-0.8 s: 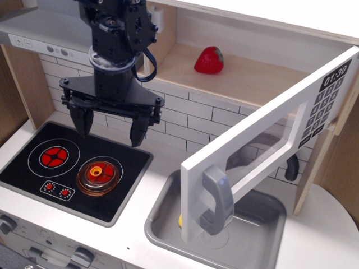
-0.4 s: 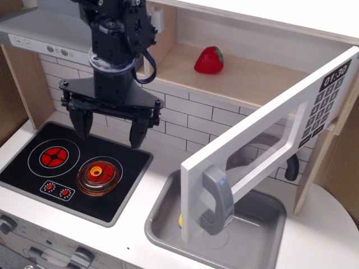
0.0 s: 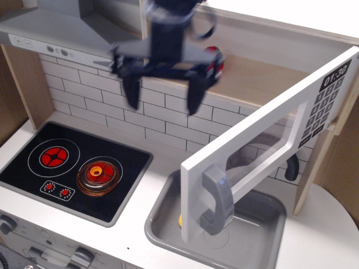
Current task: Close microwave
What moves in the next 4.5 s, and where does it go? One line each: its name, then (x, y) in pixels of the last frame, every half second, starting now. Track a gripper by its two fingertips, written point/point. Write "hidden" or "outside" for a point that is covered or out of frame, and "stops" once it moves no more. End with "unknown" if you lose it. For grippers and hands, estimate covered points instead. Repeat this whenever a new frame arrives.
white microwave door: (269, 142) (269, 142) (269, 142) (269, 142) (269, 142) (247, 112) (239, 82) (242, 68) (244, 63) (245, 62)
black robot gripper: (134, 109)/(192, 114) (206, 87)/(270, 89) (251, 94)/(318, 95) (255, 146)/(318, 149) (260, 197)/(319, 203) (206, 165)/(259, 170) (183, 111)/(230, 118) (189, 89)/(232, 98) (193, 80)/(234, 90) (193, 77)/(233, 88)

